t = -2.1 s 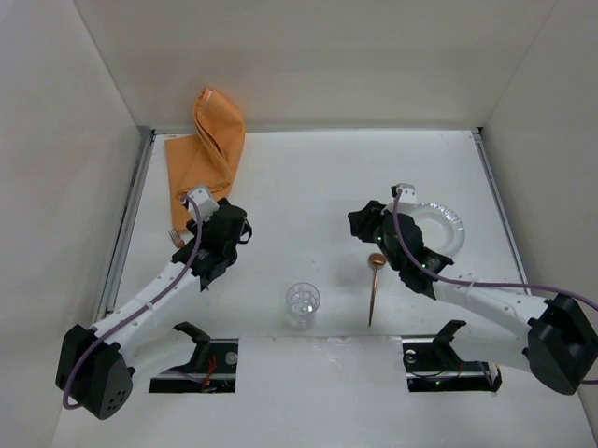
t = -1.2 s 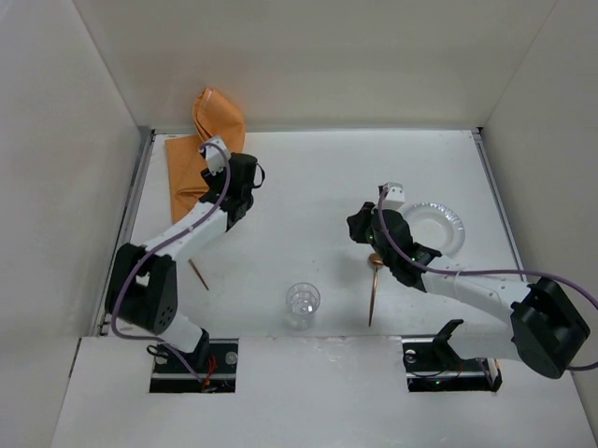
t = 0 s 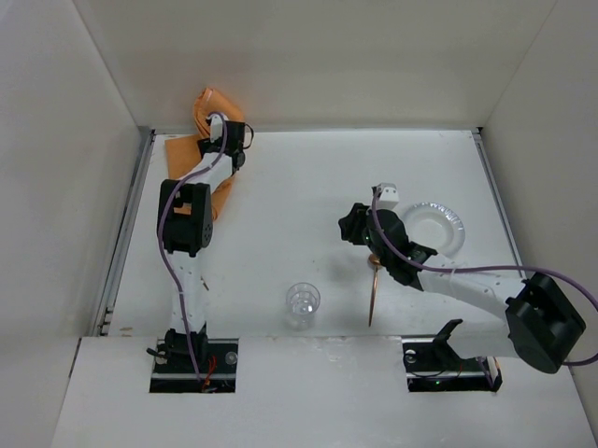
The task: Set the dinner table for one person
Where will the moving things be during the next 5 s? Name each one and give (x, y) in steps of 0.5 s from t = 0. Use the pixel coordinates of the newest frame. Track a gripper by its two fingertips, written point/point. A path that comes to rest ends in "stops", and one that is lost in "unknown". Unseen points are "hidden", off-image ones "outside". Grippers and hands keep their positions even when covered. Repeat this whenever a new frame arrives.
orange cloth placemat: (204, 158) (204, 158) (231, 168) (267, 185) (296, 196) (296, 196) (296, 196) (296, 196) (295, 203) (296, 215) (296, 219)
left gripper: (222, 128)/(234, 130) (226, 128)/(232, 130) (277, 137)/(283, 141) (331, 170)/(335, 177) (344, 194)/(351, 207) (243, 205)/(257, 215) (225, 232)/(240, 239) (226, 239)/(232, 243) (225, 247)/(231, 251) (225, 259)/(230, 263) (223, 250)/(237, 263)
right gripper: (343, 238)/(340, 220) (343, 238)/(340, 220) (355, 232)/(353, 213) (377, 226)/(375, 206) (378, 223)/(376, 205) (358, 234)/(355, 220) (347, 235)/(355, 228) (358, 234)/(361, 230) (363, 242)/(366, 237) (366, 250)/(369, 246) (367, 251)/(368, 242)

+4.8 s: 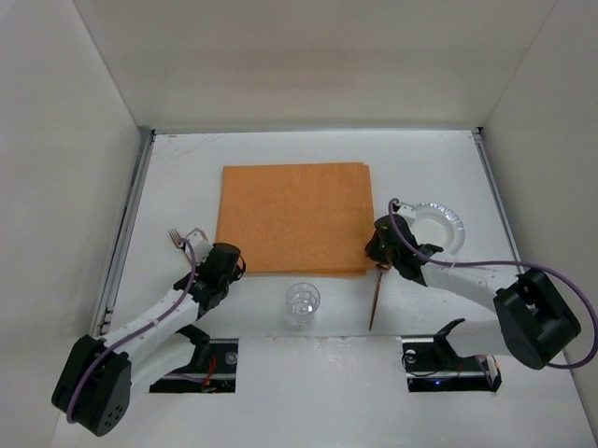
white plate: (432, 230) (432, 230) (432, 230) (432, 230) (432, 230) (433, 230) (434, 230) (438, 214) (366, 191) (309, 189) (292, 198)
left gripper: (224, 264)/(230, 268) (223, 233)/(247, 255) (236, 225)/(260, 249) (228, 227)/(253, 242) (221, 229)/(247, 239) (223, 231)/(248, 241) (225, 231)/(251, 242) (225, 231)/(251, 243) (222, 230)/(248, 241) (214, 227)/(241, 238) (212, 227)/(239, 237)
right gripper: (366, 254)/(368, 249) (377, 247)/(377, 234) (423, 243)/(429, 230) (437, 251)/(440, 241) (439, 253)/(440, 246) (442, 251)/(444, 245) (447, 249)/(450, 243) (453, 233)/(456, 227) (388, 200)/(388, 195) (331, 193)/(331, 188) (313, 201)/(314, 196)

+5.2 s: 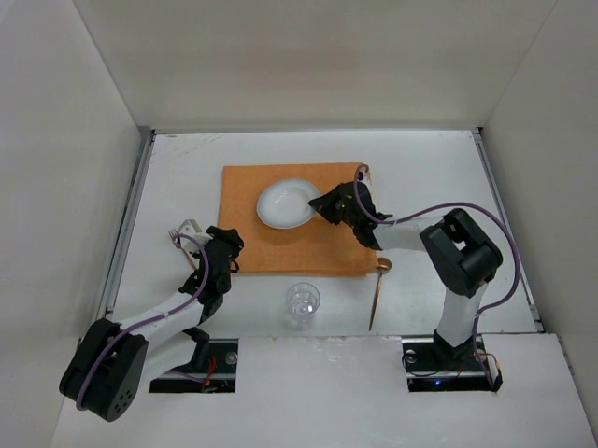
clear drinking glass: (303, 302) (303, 302) (303, 302) (303, 302) (303, 302) (303, 302) (310, 285) (329, 216) (344, 178) stops
left gripper: (212, 227)/(239, 237) (212, 227)/(240, 237) (216, 227)/(244, 236) (225, 228)/(253, 237) (228, 228)/(254, 239) (230, 226)/(255, 240) (224, 220)/(250, 232) (222, 221)/(247, 236) stops
right gripper: (309, 205)/(310, 201) (311, 217)/(312, 211) (325, 240)/(334, 225) (318, 275)/(325, 247) (313, 287)/(320, 270) (311, 296)/(317, 289) (322, 281)/(325, 276) (342, 216)/(345, 210) (355, 182)/(357, 176) (353, 181)/(356, 175) (356, 194)/(361, 183)

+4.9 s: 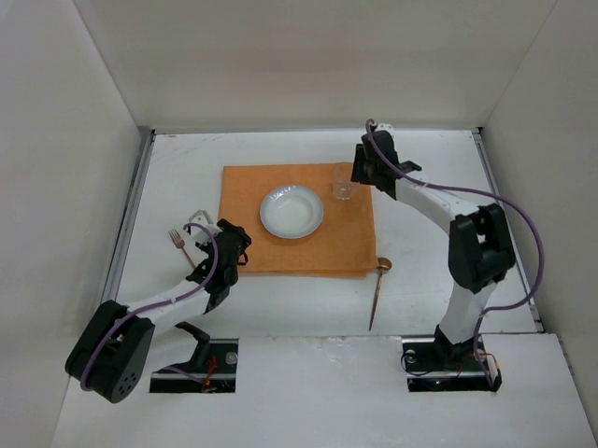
copper spoon: (378, 290) (378, 290) (378, 291) (378, 292) (382, 258) (344, 233) stops
left gripper: (222, 220)/(249, 238) (224, 222)/(250, 239) (225, 222)/(251, 238) (224, 222)/(250, 238) (225, 222)/(251, 238) (224, 221)/(250, 238) (224, 221)/(250, 237) (222, 220)/(249, 239) (201, 221)/(223, 234) (187, 249)/(205, 248) (186, 259)/(199, 254)
right gripper: (352, 180)/(359, 173) (374, 262)/(371, 235) (374, 284)/(370, 262) (376, 288)/(381, 288) (377, 255)/(383, 255) (341, 233)/(346, 233) (338, 232)/(347, 232) (340, 228)/(347, 211) (361, 246)/(358, 228) (355, 246)/(351, 230) (353, 246)/(348, 230)

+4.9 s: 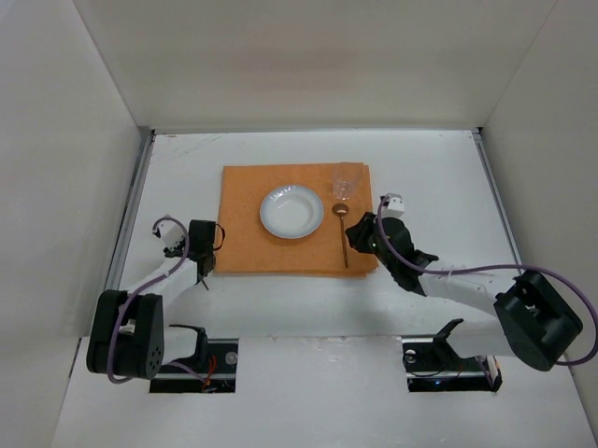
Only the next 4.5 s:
copper fork: (189, 259) (192, 258) hidden (245, 219) (246, 223) stops
left gripper: (185, 259)/(200, 254) (190, 259)/(195, 256) (212, 234)/(217, 233) (237, 219)/(243, 219) (244, 221)/(249, 221) (242, 222)/(252, 223) (227, 210)/(244, 224) (199, 211)/(223, 234) (180, 232)/(201, 246) (168, 227)/(198, 244)
right gripper: (352, 246)/(347, 231) (356, 243)/(352, 227) (358, 241)/(354, 225) (359, 239)/(355, 223) (359, 240)/(355, 224) (358, 241)/(354, 224) (363, 240)/(360, 222) (367, 238)/(366, 220) (377, 243)/(376, 223) (391, 244)/(398, 226)

